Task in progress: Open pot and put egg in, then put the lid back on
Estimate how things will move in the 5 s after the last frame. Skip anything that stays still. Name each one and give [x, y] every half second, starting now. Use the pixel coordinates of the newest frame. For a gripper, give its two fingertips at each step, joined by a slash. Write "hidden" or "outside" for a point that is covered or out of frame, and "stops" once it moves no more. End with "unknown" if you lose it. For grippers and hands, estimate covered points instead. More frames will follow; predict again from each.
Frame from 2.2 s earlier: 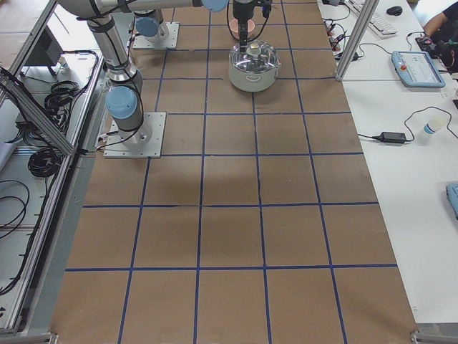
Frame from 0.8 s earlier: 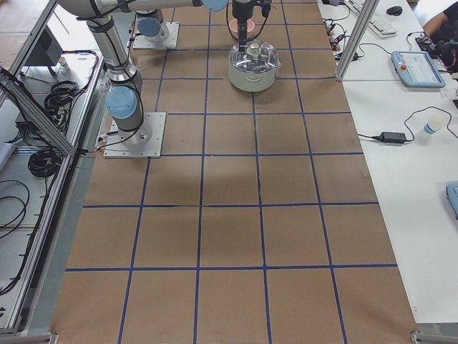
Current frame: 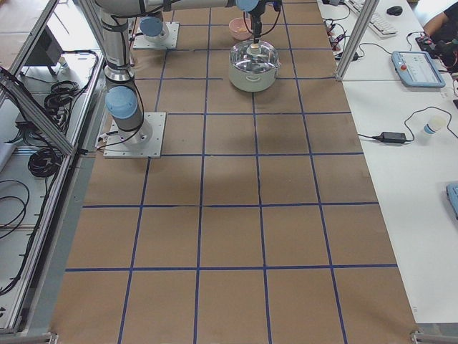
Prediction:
glass pot lid: [254, 55] [254, 55] [254, 55] [254, 55] [255, 51] [255, 44] [250, 47] [244, 53] stops
robot's left gripper: outside/[250, 7] [245, 4]/[248, 12] [242, 13]/[246, 20] [240, 18]/[245, 24] [239, 21]/[244, 28] [239, 22]/[244, 29] [240, 25]/[245, 32] [240, 26]/[244, 34] stops
robot's right gripper: [253, 31]/[256, 44] [251, 38]/[254, 50] [253, 41]/[255, 53] [253, 43]/[255, 54] [253, 47]/[254, 54] [255, 39]/[256, 46] [250, 32]/[251, 39] [245, 43]/[245, 51] stops

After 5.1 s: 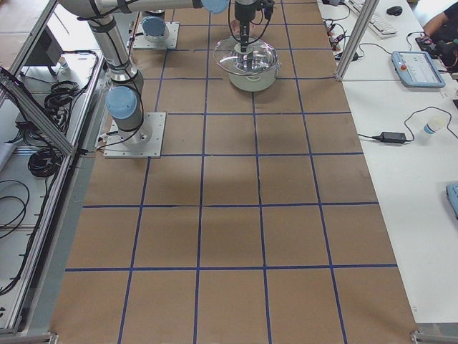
robot's left gripper: [241, 30]/[244, 36] [242, 32]/[244, 36] [243, 31]/[245, 35] [250, 22]/[252, 26] [259, 19]/[261, 23] [264, 33]/[265, 37] [261, 45]/[262, 49] [261, 51]/[260, 56] [264, 54]/[263, 59] [267, 56]/[266, 61] [267, 44]/[265, 53]

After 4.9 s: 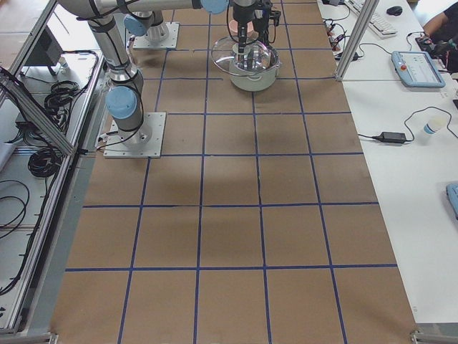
glass pot lid: [240, 55] [245, 49] [250, 43] [253, 42] [254, 47] [253, 53] stops
robot's left gripper: [268, 47]/[265, 56] [264, 27]/[263, 36] [253, 3]/[253, 12] outside outside outside outside stops
robot's right gripper: [241, 44]/[241, 52] [241, 45]/[241, 53] [246, 40]/[246, 48] [253, 30]/[254, 38] [254, 38]/[255, 45] [253, 43]/[254, 49] [253, 45]/[254, 51] stops

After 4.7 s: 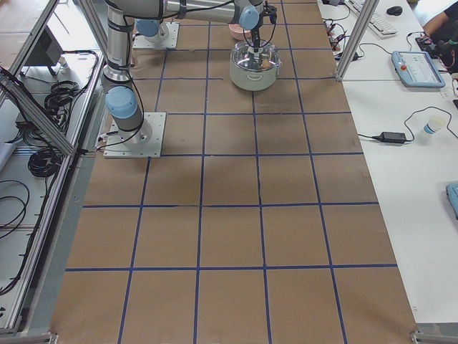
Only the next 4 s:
robot's right gripper: [255, 46]/[256, 52] [255, 46]/[257, 52] [255, 47]/[256, 53] [254, 47]/[256, 54] [255, 47]/[256, 53] [257, 39]/[260, 51] [266, 41]/[268, 53] [267, 38]/[270, 51] [255, 32]/[258, 45]

